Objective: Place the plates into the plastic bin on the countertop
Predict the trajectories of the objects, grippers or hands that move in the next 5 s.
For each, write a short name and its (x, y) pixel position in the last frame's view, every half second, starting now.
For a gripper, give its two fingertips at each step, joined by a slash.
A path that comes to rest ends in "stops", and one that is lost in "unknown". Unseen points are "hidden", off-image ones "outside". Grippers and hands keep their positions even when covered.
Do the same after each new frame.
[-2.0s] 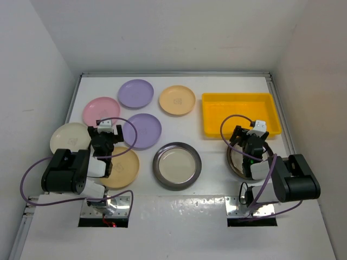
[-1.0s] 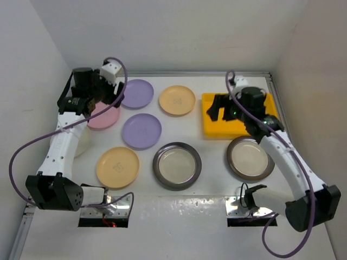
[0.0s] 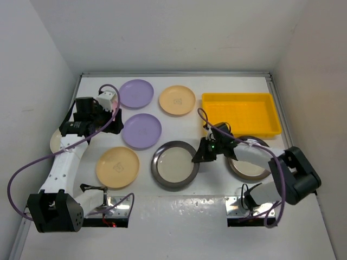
metal-rimmed plate: (175, 165) (219, 103) (234, 112) (236, 114) (236, 114) (233, 99) stops
metal-rimmed plate: (250, 158) (250, 158) (250, 158) (250, 158) (250, 158) (255, 144) (272, 121) (238, 95) (235, 96) (232, 96) (232, 97)
yellow plastic bin: (241, 114) (241, 114) (241, 114) (240, 113) (240, 113) (237, 98) stops
robot's left gripper: (109, 121)/(123, 126) (110, 122)/(124, 126) (109, 122)/(123, 125) (108, 121)/(122, 125) (121, 118)/(134, 125) (122, 118)/(134, 125) (124, 118)/(137, 126) (122, 113)/(135, 121) (116, 115)/(129, 120) stops
robot's right gripper: (194, 160)/(194, 160) (240, 107)/(240, 108) (249, 116)/(250, 117) (256, 114)/(269, 127) (265, 163)/(269, 180) (264, 160)/(264, 161) (284, 137)/(285, 138) (251, 99)/(252, 100) (250, 99)/(250, 99) (239, 97)/(249, 106) (239, 106)/(254, 112)

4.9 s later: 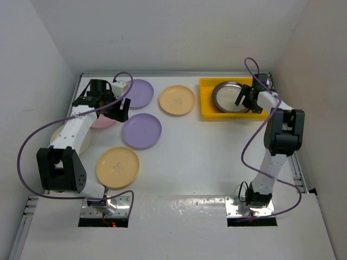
purple plate: (142, 131) (142, 131) (142, 131) (142, 133) (181, 86) (229, 94) (234, 96) stops
cream plate: (70, 140) (70, 140) (70, 140) (70, 140) (70, 140) (70, 140) (70, 141) (66, 129) (126, 94) (154, 98) (185, 95)
robot's left gripper: (115, 113)/(128, 118) (115, 113)/(128, 118) (109, 126)/(121, 127) (59, 127)/(76, 122) (36, 156)/(53, 148) (46, 160)/(59, 153) (57, 157)/(62, 154) (54, 139)/(54, 139) (106, 74)/(106, 74) (143, 90)/(143, 90) (133, 86)/(146, 91)
robot's right gripper: (238, 105)/(252, 111) (242, 106)/(253, 115) (169, 108)/(180, 111) (160, 132)/(160, 132) (197, 91)/(197, 91) (249, 106)/(249, 106) (241, 102)/(252, 109) (239, 95)/(256, 101) (176, 85)/(192, 85) (169, 94)/(180, 94) (190, 100)/(191, 100)

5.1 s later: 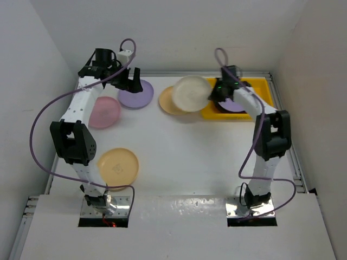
cream plate: (192, 93) (224, 91) (235, 97) stops
orange plate: (177, 100) (177, 100) (177, 100) (177, 100) (177, 102) (172, 101) (187, 81) (232, 87) (236, 95) stops
orange plate: (117, 168) (117, 168) (117, 168) (117, 168) (117, 168) (117, 168) (117, 168) (117, 168) (117, 168) (117, 168) (124, 162)
robot's left gripper: (128, 85)/(142, 89) (103, 90)/(119, 92) (99, 90)/(115, 92) (93, 92)/(109, 93) (94, 95)/(110, 96) (91, 95)/(106, 95) (91, 95)/(106, 95) (89, 94)/(105, 94) (88, 94)/(104, 94) (77, 96)/(94, 95) (56, 106)/(75, 102)
robot's right gripper: (210, 98)/(211, 98) (247, 99)/(249, 100) (241, 96)/(253, 102) (186, 96)/(198, 98) (185, 112)/(194, 119) (185, 112)/(186, 112) (201, 91)/(201, 91) (257, 97)/(257, 97) (246, 99)/(257, 108) (158, 110)/(170, 107) (135, 158)/(136, 158)

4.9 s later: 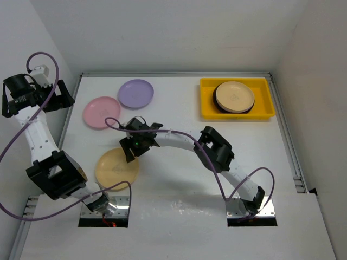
orange plate: (117, 168) (156, 136) (236, 86) (235, 94) stops
purple plate: (136, 93) (136, 93) (136, 93) (136, 93) (146, 94) (158, 95) (166, 95) (170, 96) (216, 89) (242, 88) (238, 91)
robot's left gripper: (54, 105)/(74, 100) (57, 109)/(76, 105) (67, 104)/(84, 101) (95, 100)/(110, 99) (118, 93)/(130, 92) (133, 93)/(133, 93) (154, 82)/(154, 82) (156, 86)/(156, 86) (131, 81)/(144, 83) (74, 103)/(90, 100) (86, 116)/(93, 114)
robot's right gripper: (129, 160)/(137, 155) (171, 134)/(171, 134) (255, 95)/(256, 95) (245, 96)/(259, 105) (242, 93)/(259, 100) (217, 86)/(234, 88) (179, 93)/(192, 94) (185, 102)/(186, 103) (229, 92)/(230, 92) (256, 99)/(257, 100) (249, 98)/(260, 105)

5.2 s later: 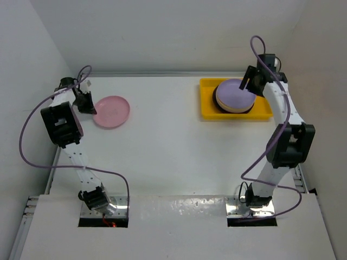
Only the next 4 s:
pink plate: (111, 112) (159, 102) (173, 96) (208, 85) (238, 88) (236, 93) stops
robot's left gripper: (97, 113)/(97, 113) (145, 92)/(145, 92) (144, 93)/(144, 93) (128, 91)/(141, 94) (123, 91)/(136, 94) (122, 91)/(136, 95) (131, 104)/(144, 109) (130, 107)/(143, 113) unknown
robot's right gripper: (243, 89)/(257, 94) (175, 95)/(189, 95) (177, 101)/(179, 102) (224, 93)/(225, 93) (251, 97)/(254, 99) (253, 94)/(269, 105) (253, 138)/(268, 153) (250, 147)/(266, 162) unknown

